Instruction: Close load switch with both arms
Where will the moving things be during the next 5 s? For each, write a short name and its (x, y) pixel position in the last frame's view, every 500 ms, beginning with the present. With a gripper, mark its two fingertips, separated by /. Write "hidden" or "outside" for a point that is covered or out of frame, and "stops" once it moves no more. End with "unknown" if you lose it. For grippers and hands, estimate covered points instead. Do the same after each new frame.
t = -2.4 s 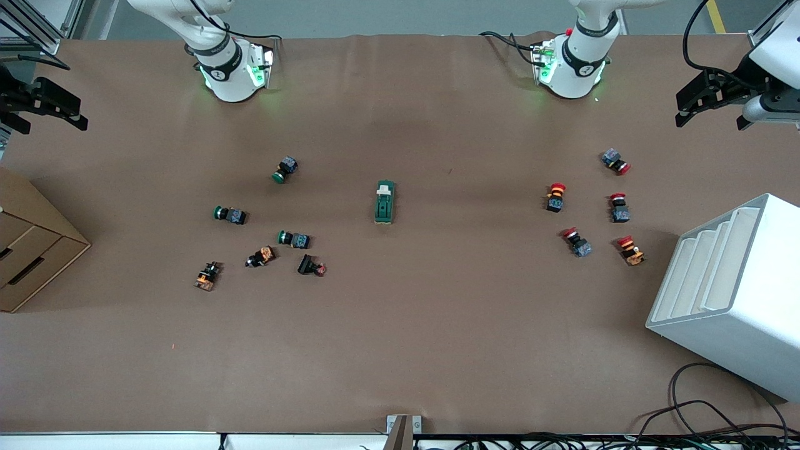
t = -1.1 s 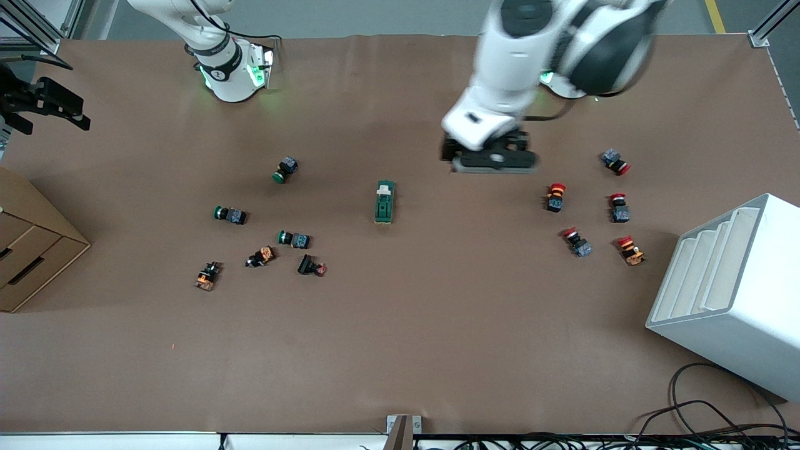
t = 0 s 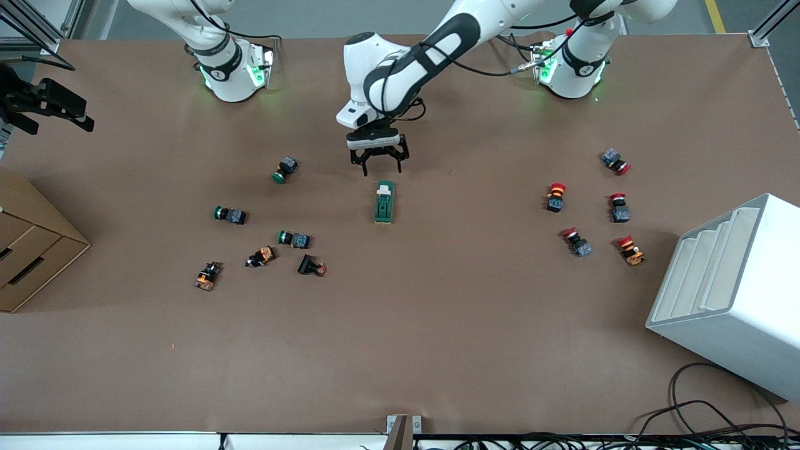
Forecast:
robot's left gripper: (368, 174)/(399, 171) (373, 176)/(403, 177) (371, 181)/(401, 184) stops
robot's right gripper: (39, 130)/(91, 127) (34, 129)/(87, 126) (61, 165)/(108, 163) (74, 185)/(117, 193) (169, 189)/(201, 217) (296, 185)/(310, 221) (361, 195)/(364, 228) (376, 192)/(380, 223) (384, 181)/(390, 211) stops

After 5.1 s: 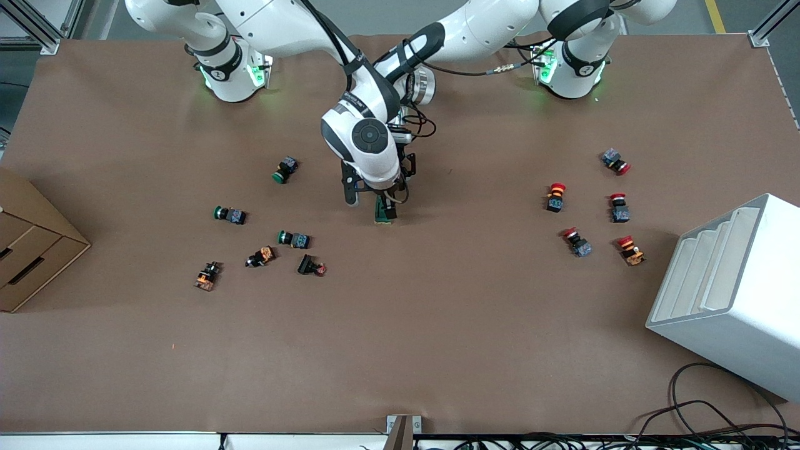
robot's left gripper: (373, 187)/(403, 190) (373, 187)/(403, 190) (373, 187)/(403, 190) (373, 187)/(403, 190) (373, 187)/(403, 190) (373, 187)/(403, 190) (374, 188)/(403, 191) (378, 191)/(409, 191) (379, 186)/(411, 181) (393, 208)/(427, 198) (420, 215)/(458, 202)
robot's right gripper: (387, 183)/(392, 212) (383, 186)/(389, 215) (384, 187)/(390, 216) (380, 206)/(384, 236) (381, 213)/(385, 242) (379, 222)/(384, 251) (359, 235)/(367, 266) (252, 247)/(278, 275) (131, 236)/(173, 243) (63, 215)/(108, 219) (56, 199)/(104, 202)

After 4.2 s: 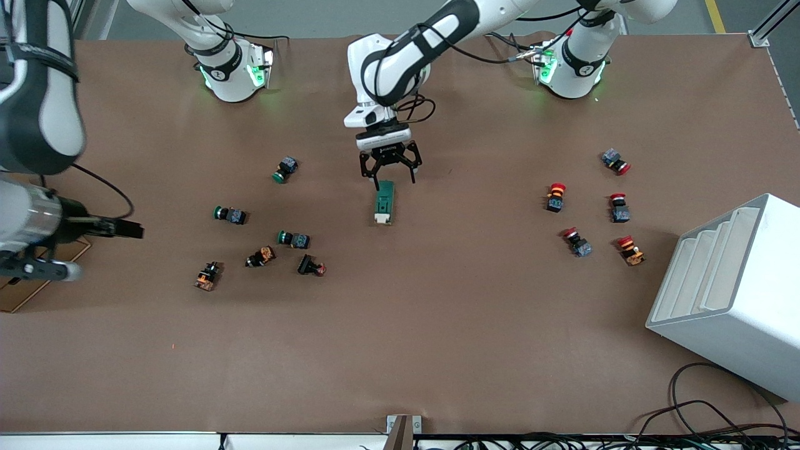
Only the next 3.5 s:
robot's left gripper: (381, 191)/(414, 184) (401, 212)/(436, 200) (433, 218)/(472, 204) (470, 220)/(514, 204) (542, 232)/(589, 216) (599, 220)/(649, 209) (689, 176)/(746, 173) (670, 154)/(725, 152)
robot's right gripper: (95, 229)/(138, 233) (55, 202)/(102, 205) (62, 199)/(109, 201) (71, 190)/(118, 190) (64, 183)/(113, 184) (51, 163)/(100, 166) (35, 140)/(86, 144) (32, 125)/(83, 128)

